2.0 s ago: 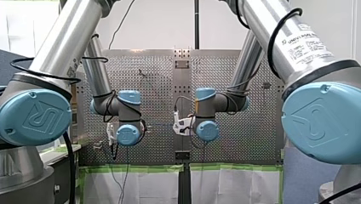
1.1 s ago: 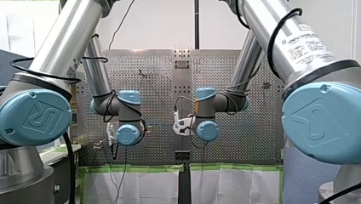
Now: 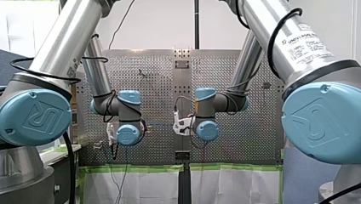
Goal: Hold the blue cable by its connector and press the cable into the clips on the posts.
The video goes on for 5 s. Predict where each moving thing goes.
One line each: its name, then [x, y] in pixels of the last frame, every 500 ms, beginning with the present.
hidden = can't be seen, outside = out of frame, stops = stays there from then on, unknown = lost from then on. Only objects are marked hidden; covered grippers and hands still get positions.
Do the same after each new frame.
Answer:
blue cable: [135, 148] [135, 148] [135, 148] [135, 148] [135, 148] [133, 153] [132, 154] [132, 154] [130, 152] [127, 143] [126, 132]
robot's left gripper: [142, 124] [142, 124] [142, 124] [142, 124] [142, 124] [138, 135] [137, 137] [137, 137] [137, 136] [131, 125] [130, 109]
robot's right gripper: [192, 121] [192, 121] [192, 121] [192, 121] [192, 121] [192, 131] [192, 134] [192, 134] [194, 127] [188, 109] [184, 94]

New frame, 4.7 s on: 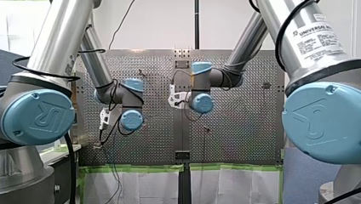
blue cable: [127, 137] [125, 129] [123, 124] [122, 119] [121, 116] [122, 115] [123, 114] stops
robot's left gripper: [131, 118] [129, 102] [127, 91] [128, 86] [127, 77] [130, 74] [129, 68] [135, 71] [137, 72] [135, 73] [133, 70]
robot's right gripper: [186, 99] [184, 93] [177, 87] [170, 82] [167, 81] [166, 75] [171, 76] [171, 72] [174, 72] [171, 72] [168, 73]

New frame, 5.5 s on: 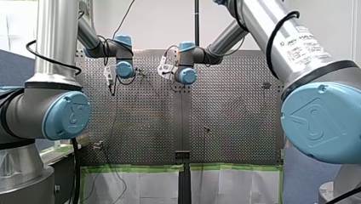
blue cable: [126, 113] [126, 113] [127, 113] [127, 113] [128, 113] [130, 113] [131, 113] stops
robot's left gripper: [132, 71] [131, 73] [133, 75] [133, 75] [132, 76] [130, 78] [133, 79] [131, 78] [133, 70] [136, 64] [138, 71]
robot's right gripper: [170, 74] [169, 74] [173, 76] [178, 76] stops

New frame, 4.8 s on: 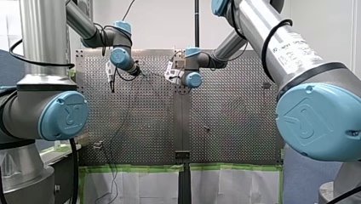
robot's left gripper: [137, 69] [137, 71] [138, 70] [146, 65] [154, 66] [153, 70] [154, 71] [154, 71] [152, 70] [153, 70] [155, 70]
robot's right gripper: [176, 78] [177, 78] [180, 79] [184, 79] [184, 79] [184, 80] [183, 79] [183, 79] [184, 79] [184, 80] [186, 82]

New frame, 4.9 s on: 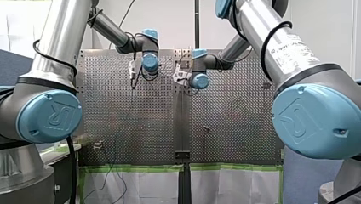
blue cable: [135, 112] [133, 114] [135, 117] [137, 120] [138, 122] [136, 123] [138, 123] [139, 124] [142, 124] [148, 125] [146, 125]
robot's left gripper: [154, 70] [161, 83] [164, 95] [171, 109] [176, 123] [184, 126] [189, 123] [192, 123] [196, 132] [199, 132] [200, 129]
robot's right gripper: [185, 81] [191, 92] [197, 106] [202, 118] [208, 128] [217, 134] [222, 138] [231, 136] [227, 133] [224, 132] [231, 131]

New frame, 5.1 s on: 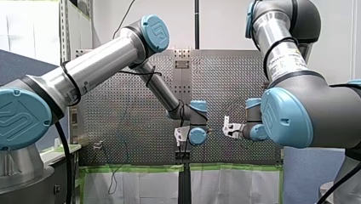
robot's right gripper: [232, 131] [236, 130] [238, 128] [238, 128] [238, 130] [238, 128] [238, 127] [240, 124] [241, 127] stops

